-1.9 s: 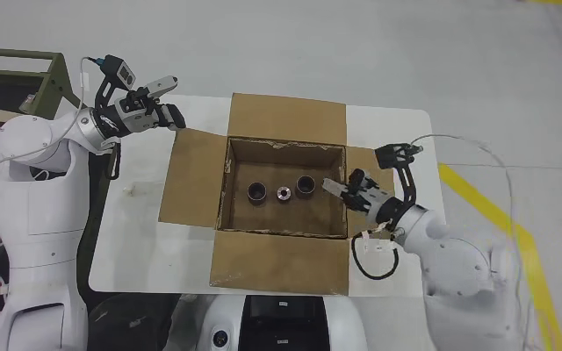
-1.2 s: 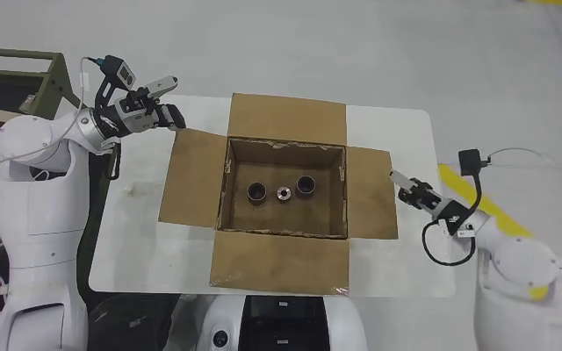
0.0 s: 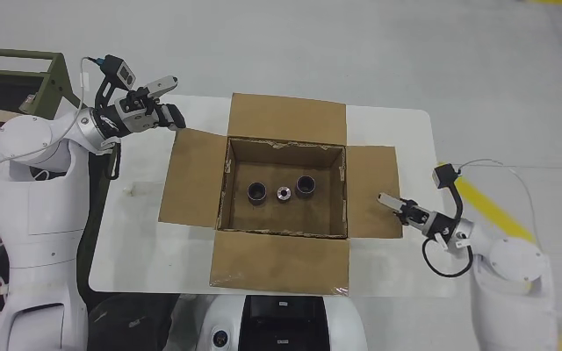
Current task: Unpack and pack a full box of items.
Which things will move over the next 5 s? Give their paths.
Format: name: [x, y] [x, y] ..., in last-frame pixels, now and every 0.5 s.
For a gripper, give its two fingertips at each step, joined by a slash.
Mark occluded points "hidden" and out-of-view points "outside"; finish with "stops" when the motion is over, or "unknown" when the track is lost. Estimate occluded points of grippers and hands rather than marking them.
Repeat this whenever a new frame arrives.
brown cardboard box: [282, 191] [282, 191] [270, 191] [270, 191] [270, 191] [270, 191] [270, 191] [270, 191] [270, 191] [270, 191] [276, 192]
robot's left gripper: [188, 114]/[173, 79] [188, 114]/[173, 79] [188, 114]/[173, 79] [188, 114]/[173, 79] [188, 114]/[173, 79] [188, 114]/[173, 79] [188, 114]/[173, 79] [188, 114]/[173, 79] [180, 112]/[170, 81] [170, 134]/[169, 109] [193, 134]/[177, 109]
robot's right gripper: [379, 196]/[384, 205] [382, 198]/[386, 198] [330, 219]/[347, 200] [285, 232]/[316, 211] [281, 231]/[315, 212] [326, 199]/[351, 192] [388, 178]/[400, 185] stops

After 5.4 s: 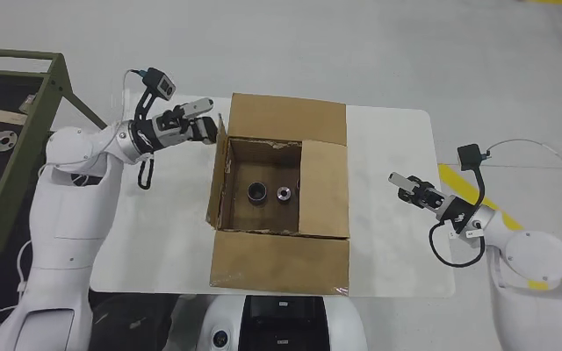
brown cardboard box: [281, 193] [283, 194] [284, 194] [284, 194] [284, 194] [284, 194] [284, 194] [284, 193] [284, 196] [283, 209] [283, 214]
robot's left gripper: [223, 127]/[208, 102] [256, 139]/[258, 118] [260, 150]/[277, 137] [251, 140]/[263, 120] [210, 108]/[211, 77] [219, 110]/[230, 80] [231, 104]/[241, 69] [241, 99]/[236, 56] [242, 98]/[223, 51] [241, 105]/[213, 58] [243, 132]/[218, 86]

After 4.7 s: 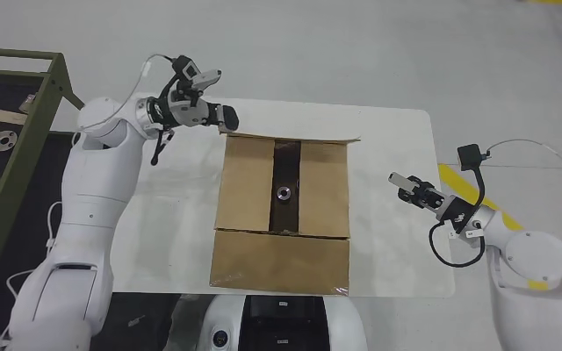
robot's left gripper: [242, 117]/[216, 71] [243, 144]/[219, 98] [246, 161]/[232, 116] [245, 160]/[243, 124] [244, 153]/[246, 128] [239, 160]/[248, 140] stops
robot's right gripper: [390, 176]/[402, 184] [390, 176]/[402, 184] [390, 176]/[402, 184] [390, 176]/[402, 184] [390, 176]/[402, 184] [390, 176]/[402, 184] [390, 176]/[402, 184] [390, 176]/[402, 184] [391, 180]/[400, 197] [361, 233]/[376, 246] [326, 273]/[342, 277]

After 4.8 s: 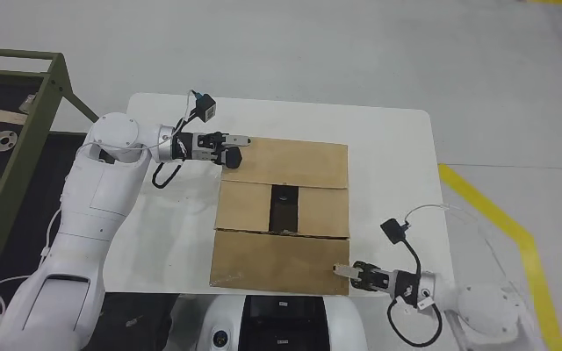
brown cardboard box: [283, 215] [282, 215] [283, 193] stops
robot's left gripper: [239, 160]/[248, 140] [239, 160]/[248, 140] [239, 160]/[248, 140] [239, 160]/[248, 140] [239, 160]/[248, 140] [239, 160]/[248, 140] [239, 160]/[248, 140] [239, 160]/[248, 140] [237, 148]/[241, 125] [214, 147]/[210, 122] [192, 172]/[180, 148]
robot's right gripper: [334, 268]/[352, 272] [330, 271]/[337, 276] [340, 267]/[339, 262] [336, 222]/[336, 225] [326, 190]/[333, 200] [334, 169]/[337, 190] [337, 167]/[340, 189] stops

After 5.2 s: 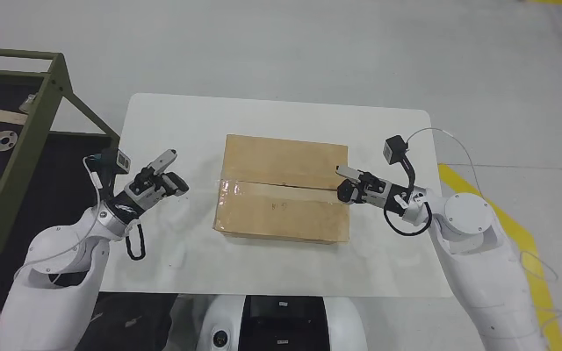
clear tape strip: [158, 189] [158, 189] [158, 189] [158, 189] [158, 189] [158, 189] [158, 188] [158, 187] [157, 169] [156, 152] [202, 155]
robot's left gripper: [187, 176]/[172, 152] [185, 174]/[169, 149] [173, 183]/[150, 163] [191, 206]/[169, 187] [202, 197]/[186, 175] [196, 189]/[180, 170] [187, 182]/[177, 171] [182, 178]/[178, 173] [176, 172]/[175, 171] [180, 149]/[176, 146] [216, 149]/[215, 147]

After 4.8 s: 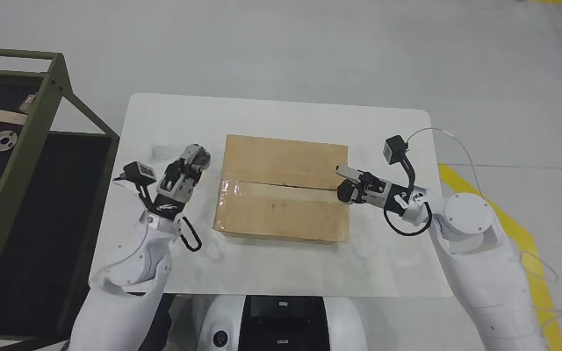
clear tape strip: [184, 154] [228, 156] [261, 165] [263, 170] [264, 175] stops
robot's left gripper: [201, 147]/[196, 142] [238, 152]/[235, 148] [268, 159]/[268, 151] [295, 169]/[301, 163] [279, 165]/[287, 160] [231, 160]/[223, 154] [172, 148]/[153, 131] [150, 145]/[130, 124] stops
robot's right gripper: [338, 167]/[340, 189] [338, 167]/[340, 189] [338, 167]/[340, 189] [337, 167]/[340, 189] [337, 167]/[340, 189] [338, 167]/[340, 189] [338, 167]/[340, 189] [338, 167]/[340, 189] [338, 167]/[340, 189] [345, 156]/[337, 182] [304, 162]/[302, 186]

